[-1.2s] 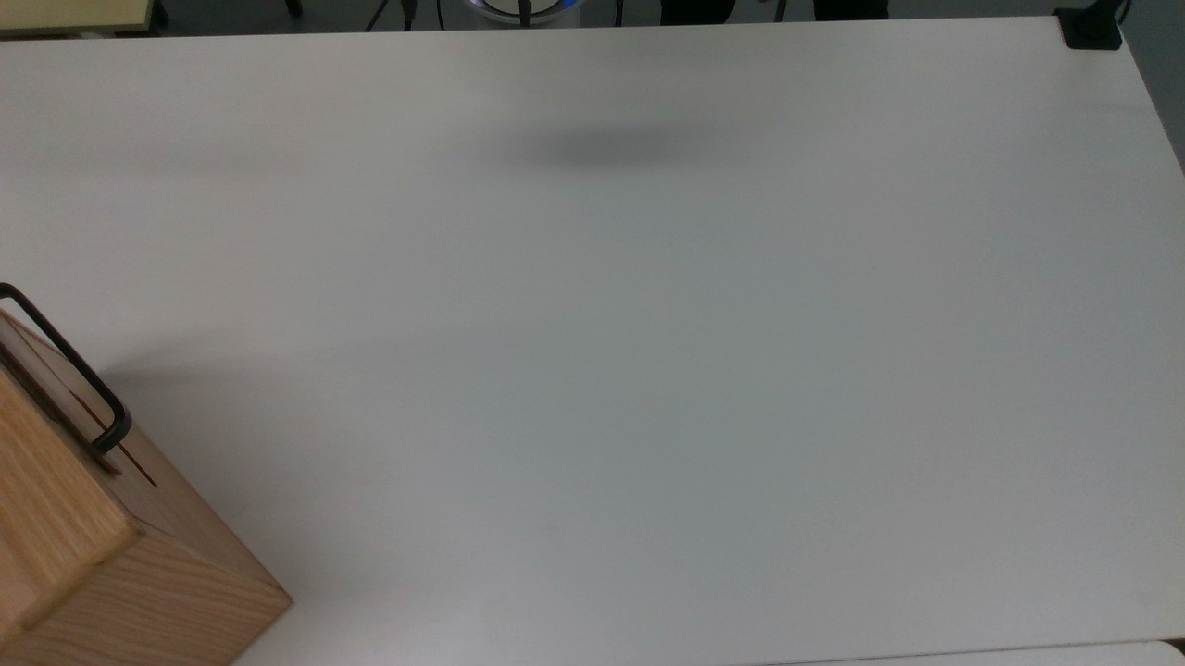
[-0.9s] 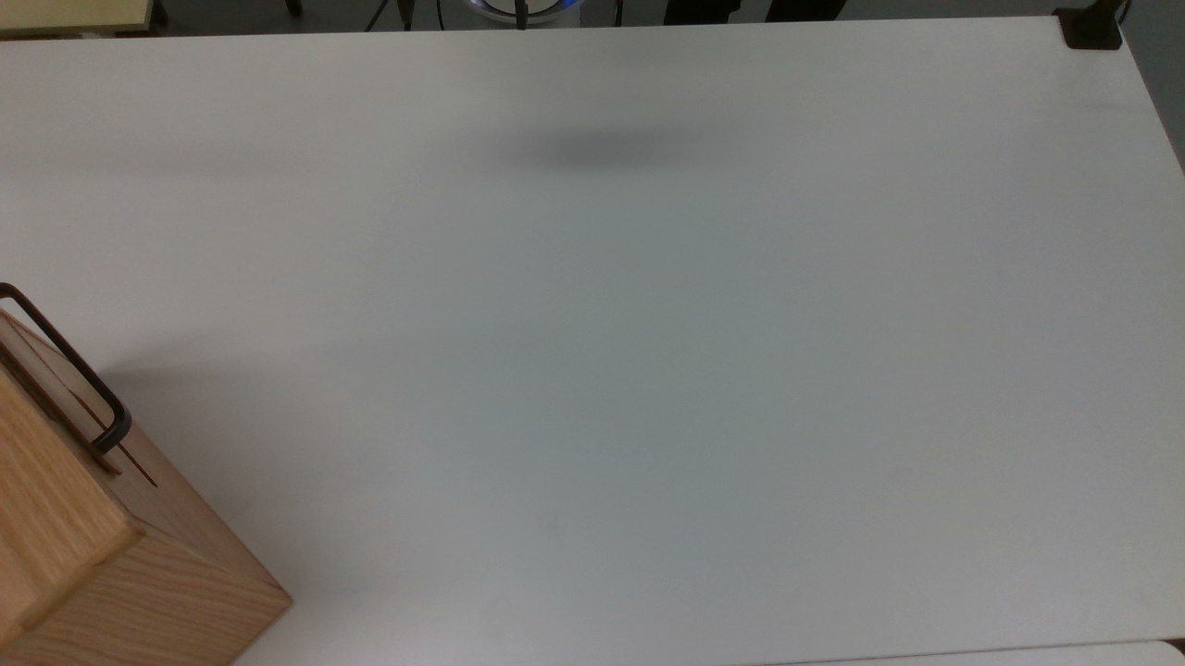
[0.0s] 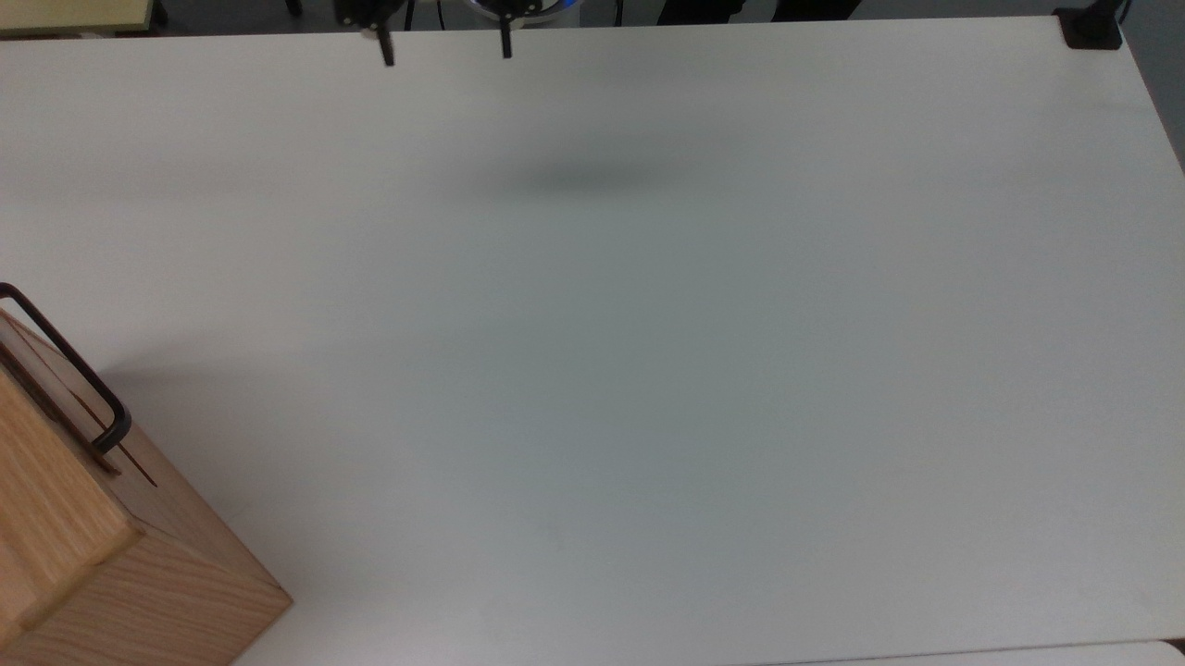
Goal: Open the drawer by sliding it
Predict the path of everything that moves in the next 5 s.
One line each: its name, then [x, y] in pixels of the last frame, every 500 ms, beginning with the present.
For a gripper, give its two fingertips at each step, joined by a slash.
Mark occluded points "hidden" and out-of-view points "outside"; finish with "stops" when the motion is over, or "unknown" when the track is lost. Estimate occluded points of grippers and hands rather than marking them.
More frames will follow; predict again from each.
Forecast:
wooden drawer with black handle: [15, 446] [15, 446] [15, 446] [15, 446] [15, 446] [15, 446] [16, 444] [35, 428] [83, 388] [133, 347] [144, 339]
gripper: [395, 60]/[501, 53] [268, 114]/[381, 99] [127, 227]/[245, 222] [81, 328]/[182, 322] [39, 361]/[123, 356] [49, 373]/[81, 370] [55, 373]/[79, 371] [66, 364]/[87, 362] [153, 301]/[172, 300] [219, 256]/[236, 255] [233, 245]/[257, 245]

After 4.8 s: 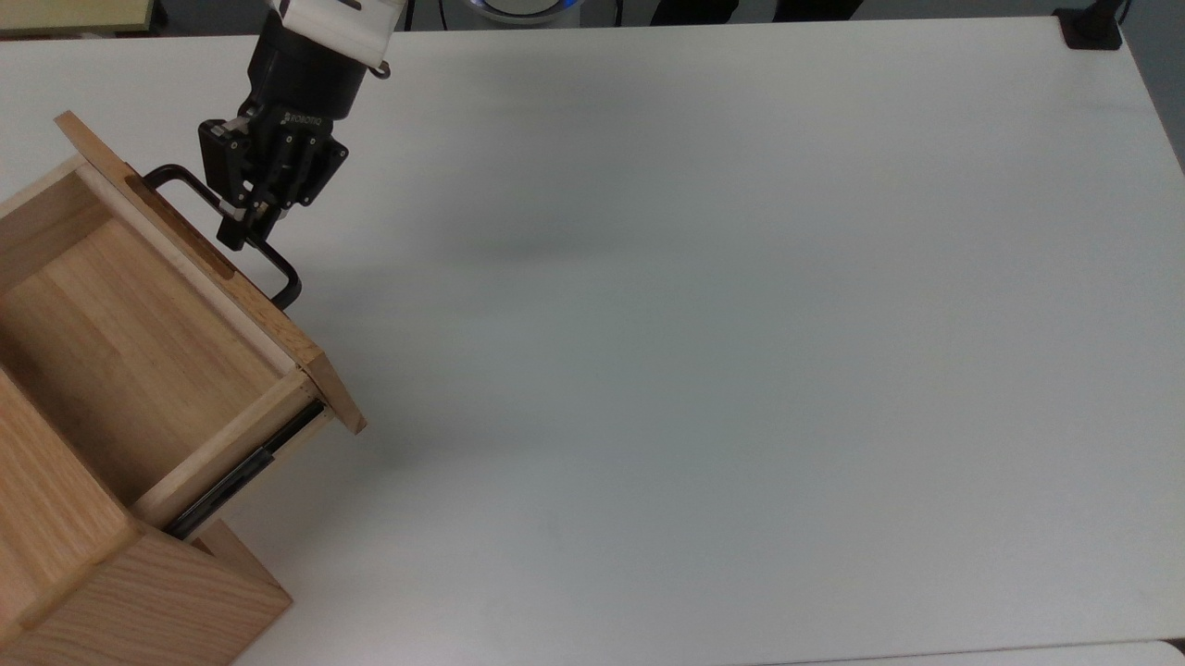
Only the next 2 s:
gripper: [232, 247]/[249, 246] [234, 237]/[297, 237] [257, 189]/[347, 191] [386, 82]/[492, 69] [444, 81]/[547, 85]

